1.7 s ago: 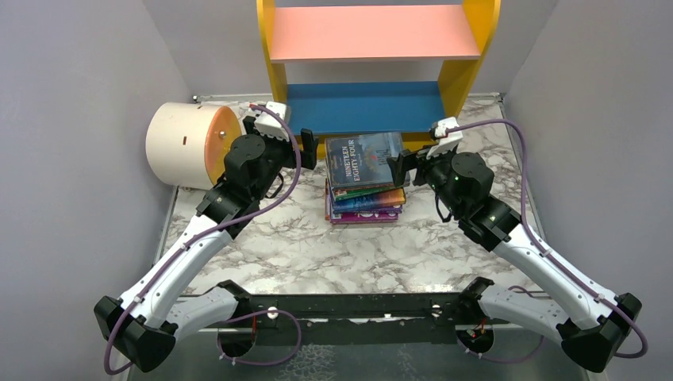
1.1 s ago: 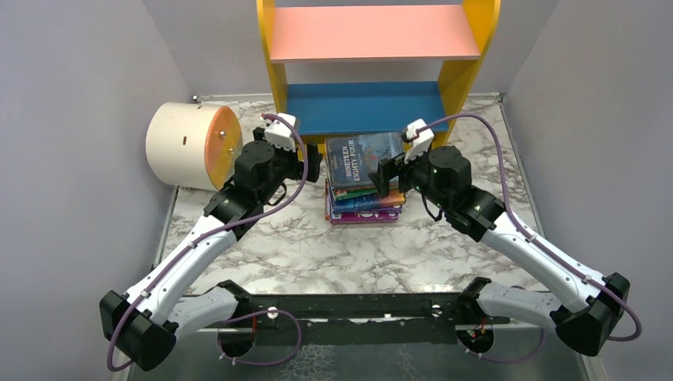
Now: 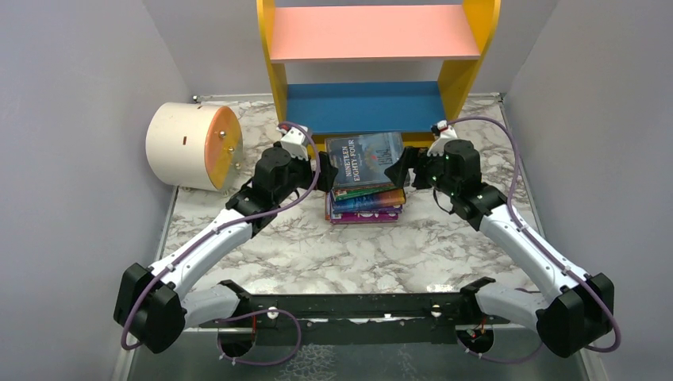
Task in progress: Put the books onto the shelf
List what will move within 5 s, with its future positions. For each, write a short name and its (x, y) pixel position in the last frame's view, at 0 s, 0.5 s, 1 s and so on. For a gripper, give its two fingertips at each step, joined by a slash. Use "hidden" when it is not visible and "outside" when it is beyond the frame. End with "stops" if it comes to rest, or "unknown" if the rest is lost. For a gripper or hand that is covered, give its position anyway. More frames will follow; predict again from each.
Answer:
dark blue Nineteen Eighty-Four book: (367, 161) (363, 160) (360, 159) (359, 159) (357, 158) (357, 157) (357, 156) (356, 145) (356, 129) stops
robot's left gripper: (308, 161)/(338, 169) (316, 161)/(344, 169) (307, 168)/(333, 171) (315, 167)/(339, 171) (320, 170)/(343, 174) (324, 172)/(345, 177) (333, 168)/(335, 169) (333, 160)/(336, 160) (333, 135)/(336, 135) stops
robot's right gripper: (387, 170)/(413, 169) (381, 170)/(405, 168) (377, 172)/(400, 169) (376, 173)/(399, 170) (376, 173)/(398, 170) (373, 174)/(395, 170) (373, 175)/(395, 170) (388, 166)/(414, 159) (378, 161)/(404, 144) (342, 180)/(365, 155) (342, 163)/(365, 143)

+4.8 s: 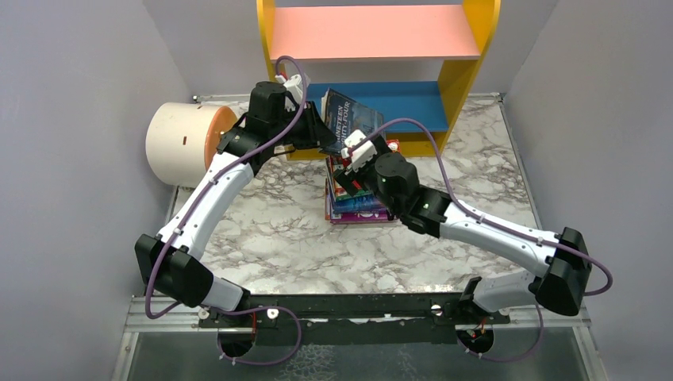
dark blue Nineteen Eighty-Four book: (353, 125) (353, 125) (352, 125) (346, 124) (338, 120) (331, 113) (323, 103) (316, 94) (311, 91) (306, 89) (298, 89)
robot's left gripper: (332, 137)/(336, 137) (332, 137)/(335, 137) (332, 137)/(336, 137) (326, 132)/(343, 130) (297, 125)/(324, 123) (278, 137)/(308, 134) (258, 139)/(291, 135) (252, 145)/(287, 139) (249, 149)/(285, 143) (246, 153)/(282, 147) (242, 153)/(279, 146)
robot's right gripper: (342, 168)/(367, 146) (347, 153)/(367, 137) (354, 154)/(358, 150) (357, 154)/(360, 150) (360, 157)/(364, 154) (343, 145)/(347, 142) (340, 129)/(345, 127) (327, 119)/(331, 118) (318, 113)/(322, 112) (307, 105)/(312, 104) (298, 98)/(302, 97)

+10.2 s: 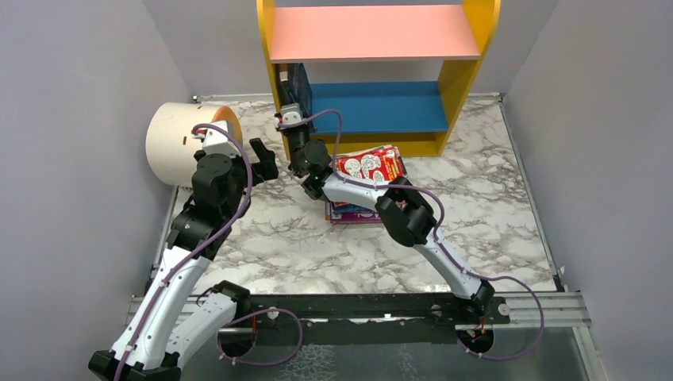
dark blue Nineteen Eighty-Four book: (297, 91) (297, 91) (300, 91) (302, 91) (304, 91) (311, 91) (318, 91) (315, 91) (305, 91) stops
robot's right gripper: (290, 102)/(296, 100) (287, 107)/(300, 103) (285, 108)/(301, 103) (288, 106)/(306, 102) (296, 96)/(306, 94) (301, 92)/(305, 91) (310, 87)/(313, 86) (305, 90)/(308, 89) (293, 91)/(296, 90) (287, 92)/(291, 91) (286, 92)/(289, 91)

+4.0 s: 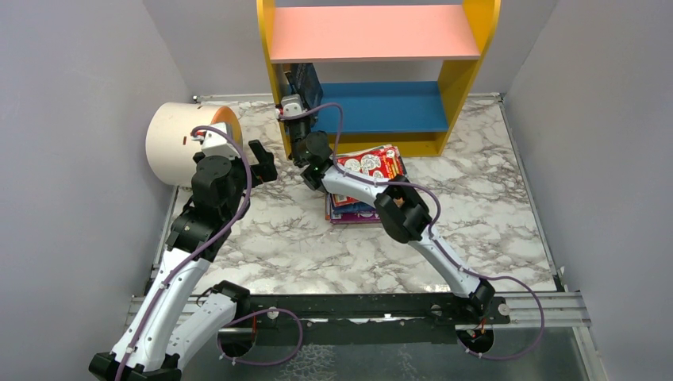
robot's left gripper: (234, 160)/(271, 153) (234, 160)/(271, 153) (233, 160)/(270, 153) (233, 160)/(270, 153) (233, 160)/(270, 153) (233, 161)/(270, 154) (232, 161)/(269, 154) (253, 160)/(286, 154) (284, 162)/(311, 159) (292, 168)/(319, 166) (273, 166)/(303, 163)
robot's right gripper: (293, 91)/(296, 90) (287, 92)/(291, 91) (286, 92)/(289, 91) (281, 95)/(291, 92) (279, 99)/(291, 94) (281, 102)/(295, 96) (281, 121)/(296, 114) (345, 115)/(365, 110) (372, 148)/(389, 145) (369, 153)/(384, 150) (334, 127)/(348, 124)

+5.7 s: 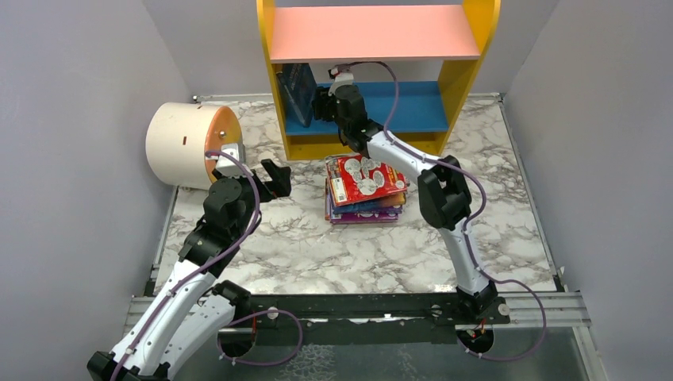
robot's left gripper: (255, 171)/(289, 167) (255, 171)/(288, 167) (253, 171)/(287, 167) (252, 172)/(287, 168) (251, 173)/(285, 168) (250, 173)/(285, 168) (250, 174)/(285, 168) (251, 174)/(285, 169) (271, 176)/(301, 172) (302, 181)/(327, 180) (315, 184)/(339, 184)
robot's right gripper: (315, 102)/(330, 100) (322, 98)/(337, 96) (323, 99)/(338, 97) (319, 99)/(333, 97) (315, 99)/(329, 96) (312, 99)/(326, 96) (309, 100)/(324, 97) (317, 101)/(332, 99) (339, 104)/(355, 101) (370, 129)/(387, 124) (372, 179)/(387, 169)

